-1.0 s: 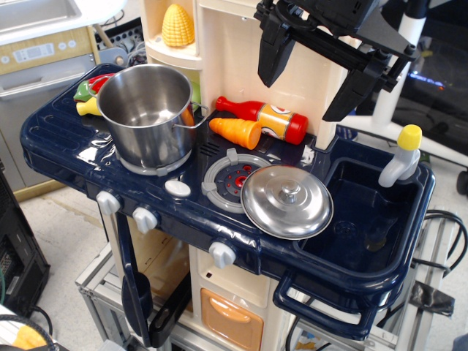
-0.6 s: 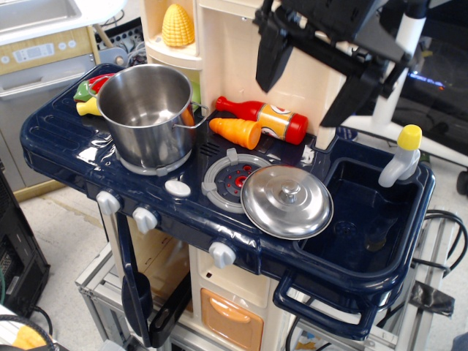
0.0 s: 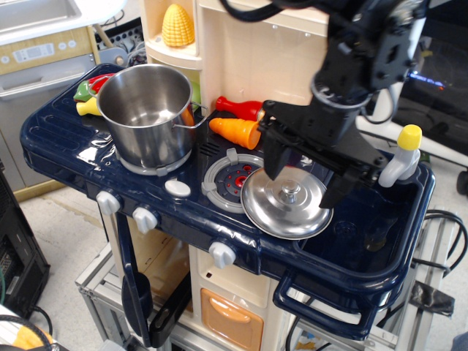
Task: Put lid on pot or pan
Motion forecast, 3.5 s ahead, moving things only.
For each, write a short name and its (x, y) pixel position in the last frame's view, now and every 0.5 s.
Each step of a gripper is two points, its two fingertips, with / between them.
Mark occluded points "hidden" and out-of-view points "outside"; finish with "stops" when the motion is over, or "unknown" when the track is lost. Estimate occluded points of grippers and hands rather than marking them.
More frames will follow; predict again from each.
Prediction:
steel pot lid: (287, 202) (287, 202) (291, 203) (271, 166) (222, 114) (167, 86) (141, 88) (142, 89)
black robot gripper: (272, 178)/(324, 207) (269, 186)/(314, 209) (278, 197)/(298, 206) (260, 158)/(280, 169) (213, 105)/(229, 115) (156, 80)/(167, 88) (129, 84)/(136, 92) (131, 88)/(140, 96)

